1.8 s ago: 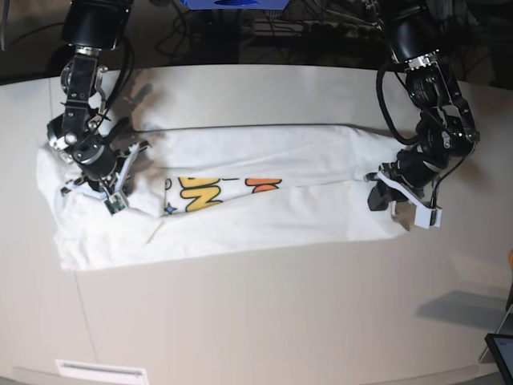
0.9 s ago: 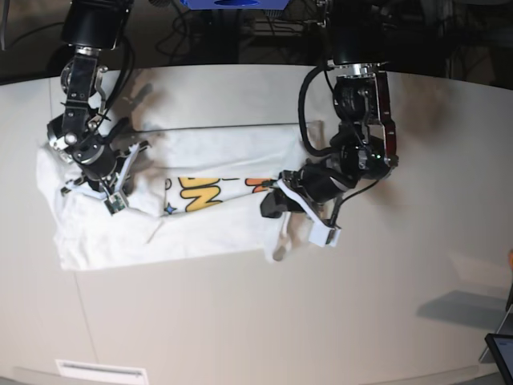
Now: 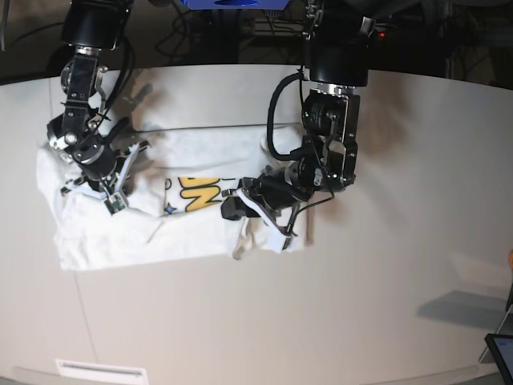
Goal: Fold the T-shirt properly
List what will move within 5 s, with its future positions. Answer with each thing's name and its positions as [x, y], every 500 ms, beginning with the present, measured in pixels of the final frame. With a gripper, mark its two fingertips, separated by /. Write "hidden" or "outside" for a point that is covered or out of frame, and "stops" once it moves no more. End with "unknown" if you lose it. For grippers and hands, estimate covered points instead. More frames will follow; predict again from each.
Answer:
robot's left gripper: [223, 209]/[221, 209] [213, 206]/[212, 206] [192, 206]/[181, 203] [178, 210]/[161, 203] [142, 193]/[127, 185] [165, 219]/[165, 219] [234, 205]/[234, 205] [216, 201]/[216, 201] [185, 206]/[185, 206] [218, 201]/[197, 205] [227, 186]/[206, 192]

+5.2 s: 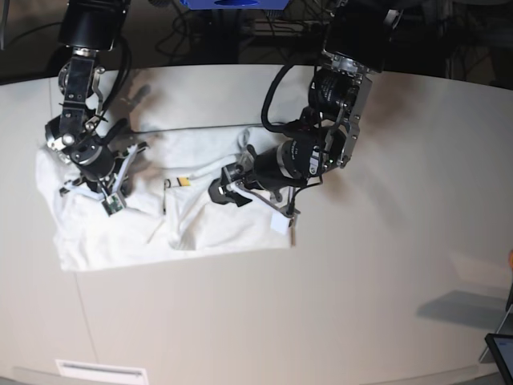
white printed T-shirt: [171, 195] [171, 195] [171, 195] [171, 195] [171, 195] [171, 195] [171, 195] [171, 196] [171, 197] [171, 195] [179, 187]
robot's left gripper: [224, 185]/[207, 191] [203, 186]/[203, 186] [151, 177]/[150, 177] [160, 165]/[146, 166] [129, 176]/[114, 163] [177, 201]/[177, 201] [194, 222]/[194, 222] [208, 237]/[207, 237] [215, 215]/[215, 215] [240, 183]/[240, 182] [262, 181]/[262, 181]
robot's right gripper: [124, 189]/[123, 189] [124, 189]/[123, 189] [122, 190]/[121, 190] [121, 190]/[121, 190] [121, 190]/[121, 190] [121, 190]/[121, 190] [121, 190]/[121, 190] [121, 190]/[121, 190] [121, 189]/[120, 189] [121, 188]/[120, 188] [107, 185]/[93, 192]

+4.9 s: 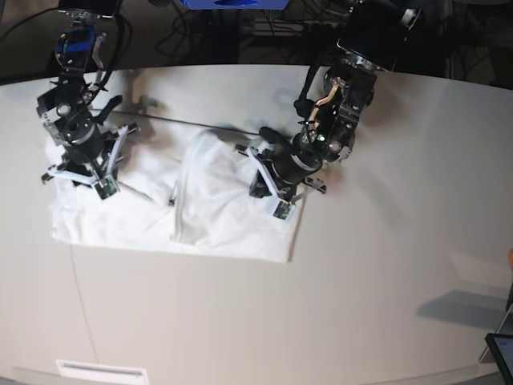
white printed T-shirt: [173, 189] [200, 179] [204, 177] [207, 175] [209, 173] [209, 173] [209, 173] [210, 173] [211, 171] [195, 172] [170, 175]
robot's left gripper: [256, 182]/[256, 182] [277, 163]/[277, 162] [283, 158]/[283, 158] [355, 174]/[354, 174] [383, 155]/[383, 155] [382, 155]/[382, 155] [364, 161]/[364, 161] [343, 166]/[343, 166] [340, 167]/[340, 167] [298, 173]/[298, 173] [263, 168]/[262, 168]
robot's right gripper: [110, 180]/[99, 185] [78, 196]/[64, 201] [45, 184]/[21, 185] [58, 181]/[32, 181] [74, 181]/[52, 177] [91, 185]/[70, 181] [116, 183]/[96, 181] [127, 182]/[106, 181] [121, 174]/[119, 174] [100, 175]/[98, 175] [74, 180]/[72, 180]

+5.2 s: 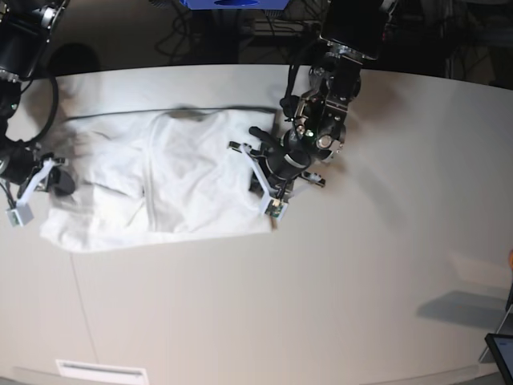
white printed T-shirt: [161, 176] [157, 181] [162, 182] [166, 182] [168, 182] [171, 181] [193, 172] [194, 172] [192, 171] [198, 173] [201, 173]
robot's left gripper: [252, 172]/[252, 172] [237, 177]/[237, 177] [228, 184]/[227, 184] [216, 182]/[216, 182] [220, 182]/[220, 182] [270, 187]/[270, 187] [286, 173]/[286, 173] [234, 165]/[234, 165] [239, 168]/[239, 168] [240, 175]/[240, 175] [252, 173]/[252, 173]
robot's right gripper: [70, 190]/[68, 191] [88, 202]/[86, 202] [113, 205]/[110, 206] [137, 204]/[134, 204] [136, 199]/[132, 199] [150, 194]/[147, 193] [186, 177]/[183, 177] [190, 175]/[187, 174] [182, 190]/[178, 190] [205, 178]/[201, 178] [218, 175]/[210, 176]

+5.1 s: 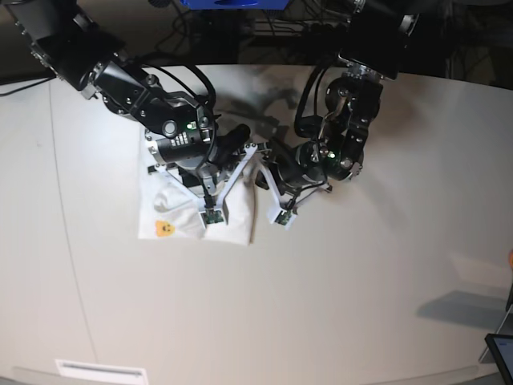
white printed T-shirt: [202, 172] [202, 171] [202, 168] [202, 168] [202, 168] [202, 168] [203, 168] [204, 168] [205, 168] [205, 167] [206, 163]
robot's left gripper: [259, 173]/[259, 173] [322, 177]/[322, 177] [405, 155]/[405, 155] stops
robot's right gripper: [227, 174]/[216, 176] [250, 191]/[224, 195] [149, 220]/[148, 220] [140, 198]/[139, 197] [157, 199]/[156, 199] [169, 202]/[168, 202] [208, 199]/[207, 199] [252, 191]/[251, 191] [206, 182]/[206, 182] [187, 138]/[187, 138] [241, 116]/[241, 116]

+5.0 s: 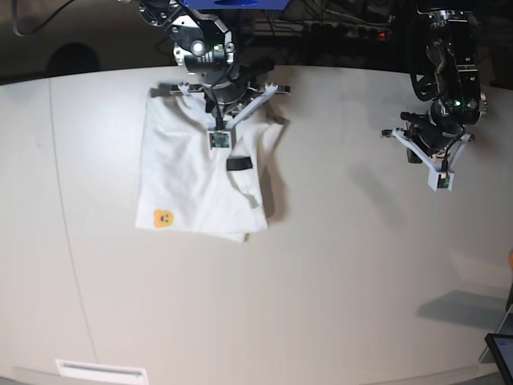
robot's left gripper: [407, 153]/[406, 153] [406, 153]/[406, 153] [407, 153]/[407, 153] [406, 153]/[406, 153] [390, 159]/[390, 159] [354, 151]/[354, 150] [316, 137]/[316, 137] [325, 101]/[325, 100] [289, 113]/[289, 112] [275, 159]/[275, 158] [241, 204]/[241, 204]
robot's right gripper: [241, 116]/[241, 116] [240, 136]/[240, 136] [235, 193]/[234, 193] [242, 199]/[241, 199] [237, 199]/[236, 199] [168, 187]/[168, 187] [144, 172]/[144, 172] [108, 159]/[108, 158] [123, 122]/[123, 122] [166, 110]/[166, 110] [195, 103]/[195, 103]

